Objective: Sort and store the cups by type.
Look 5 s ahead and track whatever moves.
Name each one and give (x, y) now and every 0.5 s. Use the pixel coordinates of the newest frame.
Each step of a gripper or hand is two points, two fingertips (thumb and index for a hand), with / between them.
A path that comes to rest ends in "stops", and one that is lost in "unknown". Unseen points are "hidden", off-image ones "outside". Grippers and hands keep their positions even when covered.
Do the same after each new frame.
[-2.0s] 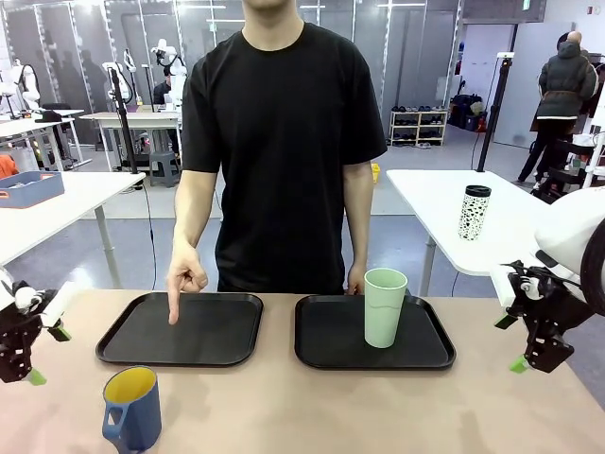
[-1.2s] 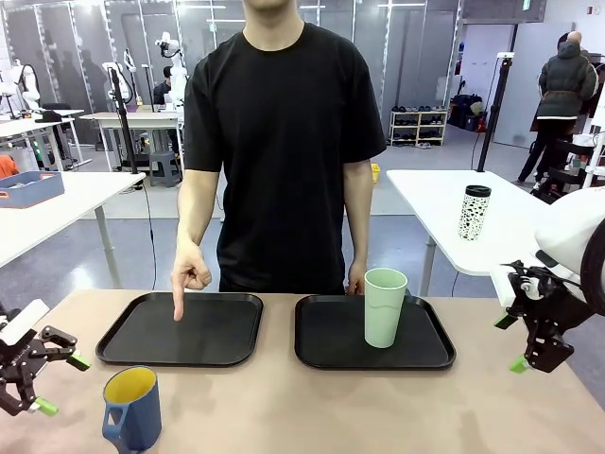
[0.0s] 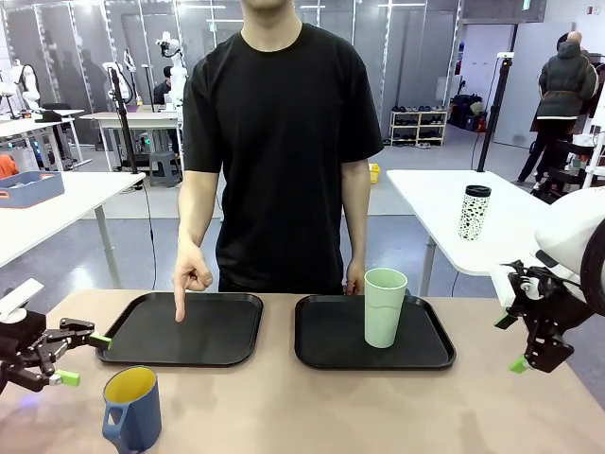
robot's left gripper: (81, 381)/(110, 346) (83, 382)/(112, 347) (100, 391)/(135, 355) (90, 415)/(131, 379) (99, 413)/(138, 377) (104, 418)/(143, 382) (109, 421)/(149, 384) (119, 423)/(160, 385) (126, 425)/(167, 387) (128, 430)/(166, 393) (139, 428)/(162, 405)

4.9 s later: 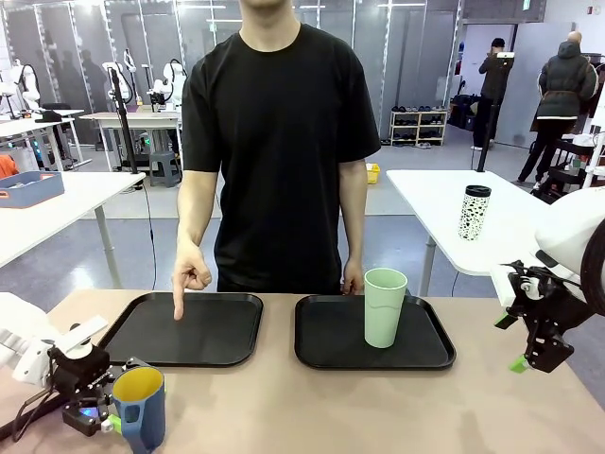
blue mug with yellow interior: (140, 410) (140, 410) (139, 411) (134, 391) (137, 325) (159, 305) (172, 301) (178, 302) (181, 306) stops
hand on the left: (204, 284)/(178, 319) (217, 262)/(201, 282) (214, 287)/(209, 293) (212, 288)/(210, 298) (211, 289)/(209, 299) (211, 289)/(209, 299) (209, 289)/(207, 299) (208, 288)/(206, 299) (207, 288)/(205, 299) (210, 288)/(208, 299) (215, 289)/(212, 299)
hand on the right: (345, 292)/(354, 297) (343, 292)/(352, 297) (340, 292)/(350, 297) (335, 293)/(343, 297) (336, 293)/(344, 297) (337, 293)/(345, 297) (335, 293)/(343, 297) (333, 293)/(342, 297) (332, 292)/(341, 297) (336, 292)/(345, 297) (343, 292)/(352, 297)
robot's left gripper: (137, 429)/(163, 403) (148, 424)/(159, 412) (133, 434)/(164, 401) (129, 415)/(157, 383) (137, 343)/(158, 316) (160, 319)/(177, 298) (174, 315)/(187, 295) (185, 311)/(194, 291) (187, 318)/(194, 298) (185, 322)/(192, 299) (177, 326)/(185, 302)

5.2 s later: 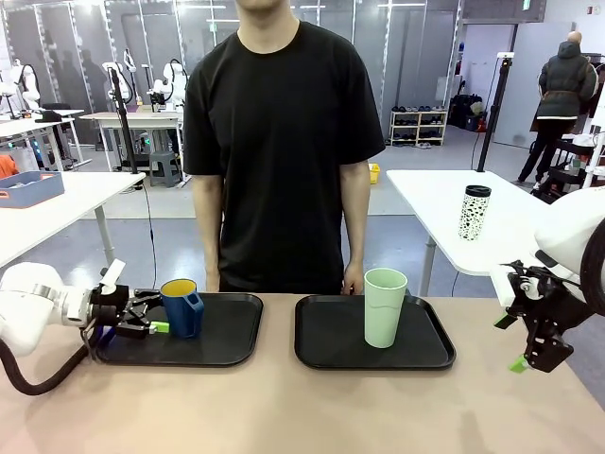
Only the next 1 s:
robot's left gripper: (172, 328)/(179, 304) (149, 335)/(155, 310) (143, 336)/(149, 311)

